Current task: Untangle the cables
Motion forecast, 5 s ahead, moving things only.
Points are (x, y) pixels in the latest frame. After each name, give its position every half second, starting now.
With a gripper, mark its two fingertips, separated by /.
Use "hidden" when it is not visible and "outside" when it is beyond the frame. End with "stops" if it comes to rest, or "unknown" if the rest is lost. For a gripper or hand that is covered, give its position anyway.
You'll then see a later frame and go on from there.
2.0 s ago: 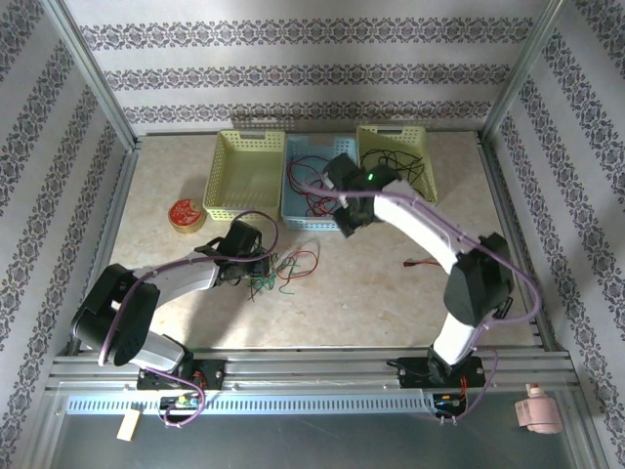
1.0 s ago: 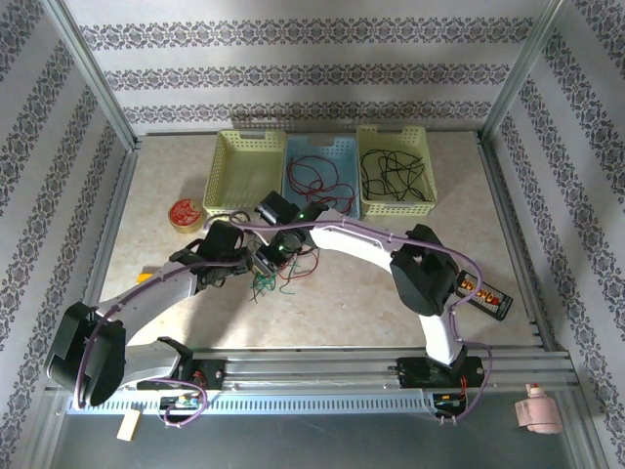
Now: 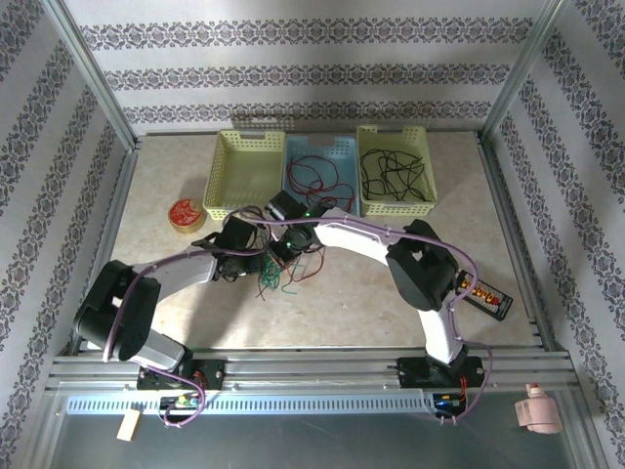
red cable: (296, 266) (298, 266) (300, 252) (303, 237) (333, 176) (364, 114) (346, 121) (330, 195) (331, 195) (334, 191) (336, 191)
short green cable: (280, 272) (290, 270) (291, 269) stops
short green cable: (270, 270) (279, 269) stops
robot's left gripper: (244, 266)/(258, 264) (255, 258)/(269, 257) (259, 257)/(273, 257) (259, 256)/(273, 256) (258, 257)/(272, 257) (256, 259)/(270, 258) (250, 254)/(264, 253) (242, 251)/(257, 249) (241, 253)/(256, 251) (246, 257)/(261, 255) (256, 261)/(271, 261)
robot's right gripper: (277, 257)/(277, 257) (283, 251)/(283, 251) (287, 241)/(287, 241) (308, 199)/(308, 199) (349, 149)/(349, 149) (388, 88)/(389, 88) (356, 83)/(356, 83) (322, 183)/(337, 183) (325, 175)/(349, 171) (355, 202)/(375, 201) (295, 269)/(309, 260)

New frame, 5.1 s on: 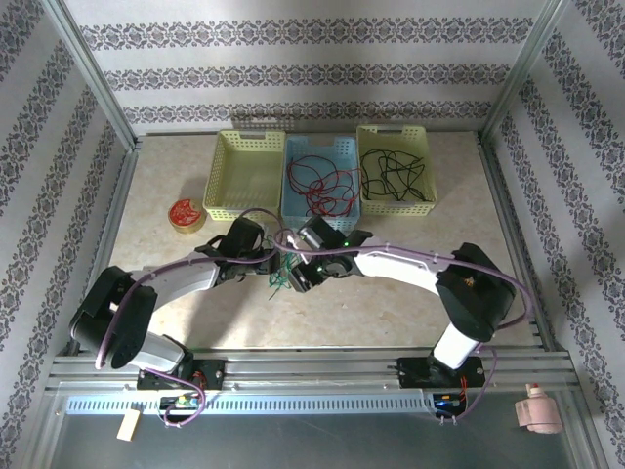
short green cable: (295, 266) (295, 266) (298, 265) (309, 254) (301, 255) (296, 256) (298, 256) (332, 244) (355, 214) (301, 183) (246, 152)
short green cable: (282, 270) (282, 272) (281, 273) (279, 272) (278, 272) (277, 272) (277, 272) (276, 271) (274, 271) stops
robot's left gripper: (260, 260)/(276, 261) (264, 265)/(277, 266) (266, 265)/(275, 266) (271, 263)/(273, 263) (271, 263)/(272, 263) (271, 262)/(272, 263) (271, 262)/(272, 262) (270, 262)/(271, 262) (268, 261)/(269, 261) (264, 264)/(268, 264) (220, 248)/(245, 240)
robot's right gripper: (295, 281)/(309, 271) (308, 294)/(318, 285) (325, 275)/(325, 275) (363, 242)/(364, 242) (369, 238)/(376, 238) (317, 267)/(336, 261) (321, 262)/(327, 260) (360, 240)/(361, 240) (431, 230)/(431, 230) (357, 192)/(357, 192) (278, 147)/(280, 147)

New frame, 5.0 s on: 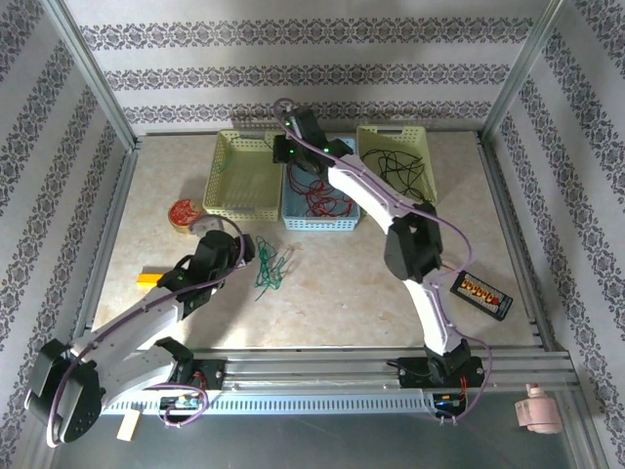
short green cable: (246, 152) (247, 173) stops
robot's left gripper: (221, 248)/(246, 240) (200, 256)/(226, 246) (239, 265)/(258, 263) (246, 263)/(262, 262) (249, 263)/(262, 262) (251, 266)/(251, 266) (253, 266)/(253, 266) (250, 256)/(259, 255) (219, 254)/(232, 248) (208, 264)/(222, 257) (207, 264)/(221, 256)
robot's right gripper: (279, 147)/(281, 147) (264, 167)/(285, 165) (280, 260)/(293, 253) (278, 273)/(290, 267) (276, 274)/(283, 270) (306, 268)/(306, 268) (284, 277)/(293, 270) (268, 285)/(281, 273) (269, 272)/(281, 263) (252, 271)/(263, 263) (252, 274)/(263, 263)

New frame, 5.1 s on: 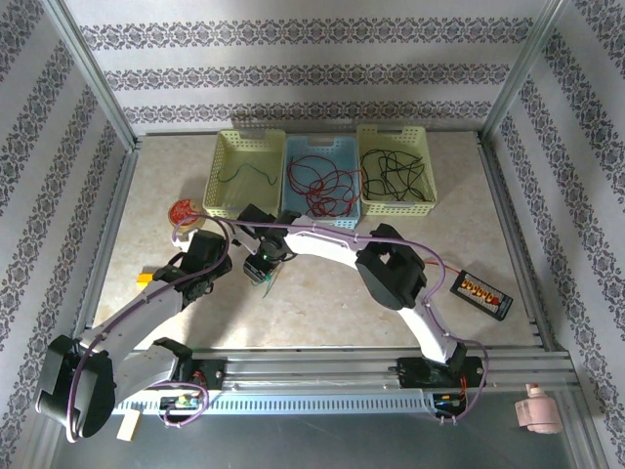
short green cable: (263, 271) (264, 264) (269, 255) (283, 265) (292, 260) (313, 247) (365, 224) (387, 184) (325, 152) (270, 152) (260, 172)
long green cable: (261, 266) (261, 261) (264, 253) (276, 262) (282, 260) (293, 255) (289, 260) (281, 271) (277, 270) stops
robot's left gripper: (207, 264)/(221, 257) (207, 266)/(220, 259) (230, 263)/(247, 257) (250, 252)/(267, 247) (269, 246)/(269, 246) (270, 247)/(270, 247) (276, 249)/(276, 249) (266, 257)/(273, 256) (234, 230)/(256, 223) (173, 259)/(195, 242) (174, 263)/(196, 246)
robot's right gripper: (255, 274)/(265, 263) (257, 272)/(257, 271) (277, 262)/(277, 262) (274, 274)/(275, 274) (293, 258)/(294, 258) (347, 226)/(347, 226) (412, 208)/(412, 208) (417, 183)/(417, 183) (330, 133)/(330, 133) (278, 129)/(278, 129) (258, 165)/(258, 165)

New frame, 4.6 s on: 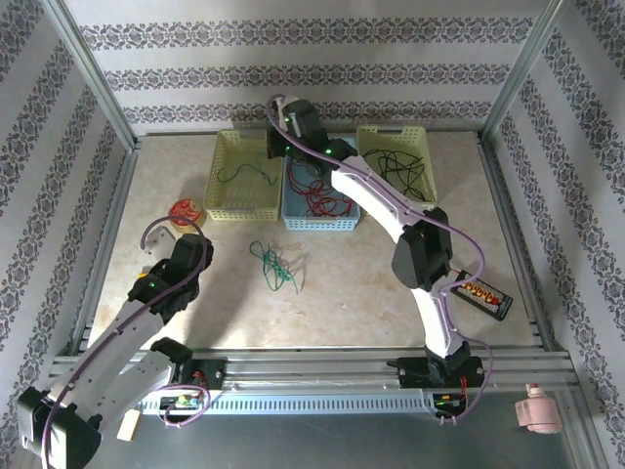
short green cable: (266, 161) (258, 174) stops
long green cable: (274, 267) (274, 267) (274, 267) (274, 267) (274, 267) (274, 267) (275, 267) (276, 269) (278, 271) (291, 260) (296, 250)
robot's left gripper: (172, 262)/(194, 244) (175, 264)/(197, 247) (179, 263)/(202, 247) (180, 258)/(203, 243) (182, 259)/(205, 244) (182, 258)/(206, 244) (185, 255)/(209, 242) (227, 251)/(250, 246) (245, 261)/(264, 259) (247, 262)/(262, 260) (249, 263)/(268, 261)
robot's right gripper: (272, 134)/(272, 134) (259, 172)/(259, 172) (258, 188)/(265, 186) (250, 180)/(271, 174) (239, 172)/(263, 162) (235, 202)/(257, 192) (247, 203)/(269, 194) (291, 241)/(308, 230) (293, 295)/(304, 284) (304, 282)/(304, 282) (314, 269)/(315, 269)

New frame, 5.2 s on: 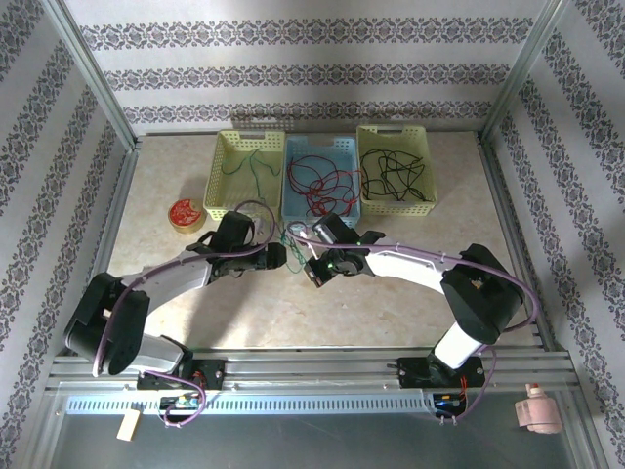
long green cable: (294, 248) (288, 241) (285, 239) (280, 231) (314, 236) (334, 221) (330, 211) (294, 228) (285, 237) (282, 243) (279, 250)
robot's left gripper: (262, 257)/(283, 256) (267, 257)/(283, 255) (270, 259)/(284, 257) (269, 255)/(269, 255) (245, 258)/(245, 258) (235, 266)/(235, 266) (229, 272)/(248, 269) (227, 251)/(255, 245) (249, 246)/(270, 246) (260, 244)/(276, 246) (266, 243)/(277, 245)
robot's right gripper: (309, 273)/(309, 273) (302, 271)/(302, 271) (300, 268)/(300, 268) (305, 263)/(305, 263) (367, 237)/(367, 237) (419, 229)/(419, 229) (391, 209)/(391, 209) (333, 217)/(333, 217) (320, 236)/(321, 236) (315, 242)/(315, 242) (312, 247)/(312, 247)

